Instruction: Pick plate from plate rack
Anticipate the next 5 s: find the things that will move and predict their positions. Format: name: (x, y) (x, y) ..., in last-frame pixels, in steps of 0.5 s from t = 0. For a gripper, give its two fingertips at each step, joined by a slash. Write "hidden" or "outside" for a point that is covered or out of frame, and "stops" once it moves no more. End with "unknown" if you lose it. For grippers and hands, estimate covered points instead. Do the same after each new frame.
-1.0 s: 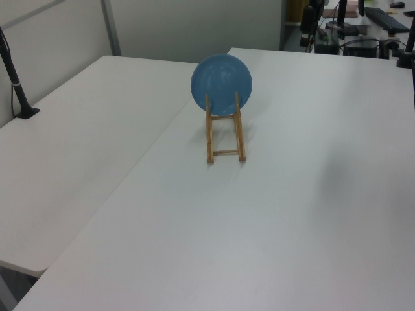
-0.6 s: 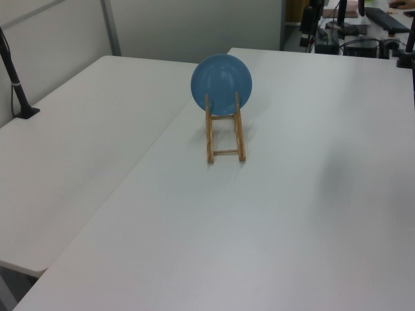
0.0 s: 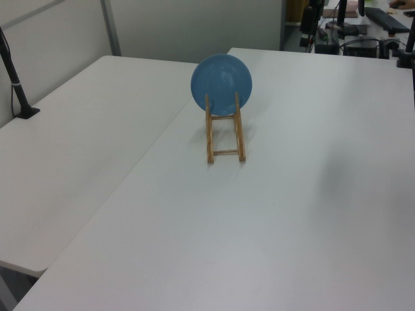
blue plate: (221, 85) (221, 85) (221, 85) (221, 85) (221, 85) (221, 85) (221, 85) (216, 79) (222, 66) (263, 72) (308, 92)
gripper: (311, 35)/(303, 46) (309, 36)/(304, 48) (306, 38)/(307, 50) (286, 31)/(283, 45) (254, 42)/(244, 53) (244, 53)/(233, 64) (239, 63)/(231, 70) (235, 63)/(233, 65) (238, 46)/(237, 47) (279, 49)/(279, 50) (311, 71)/(311, 72)

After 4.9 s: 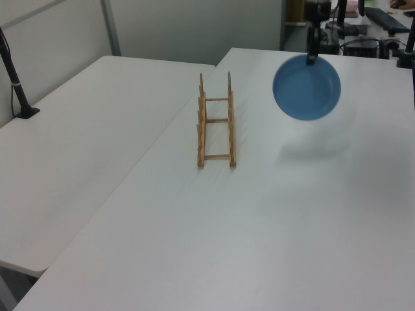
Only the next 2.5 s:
blue plate: (307, 87) (315, 121) (318, 142) stops
gripper: (310, 66)/(310, 67) (317, 102)/(317, 103) (318, 110)/(319, 112) (313, 87)/(313, 91) (317, 44)/(311, 48) (323, 40)/(309, 49)

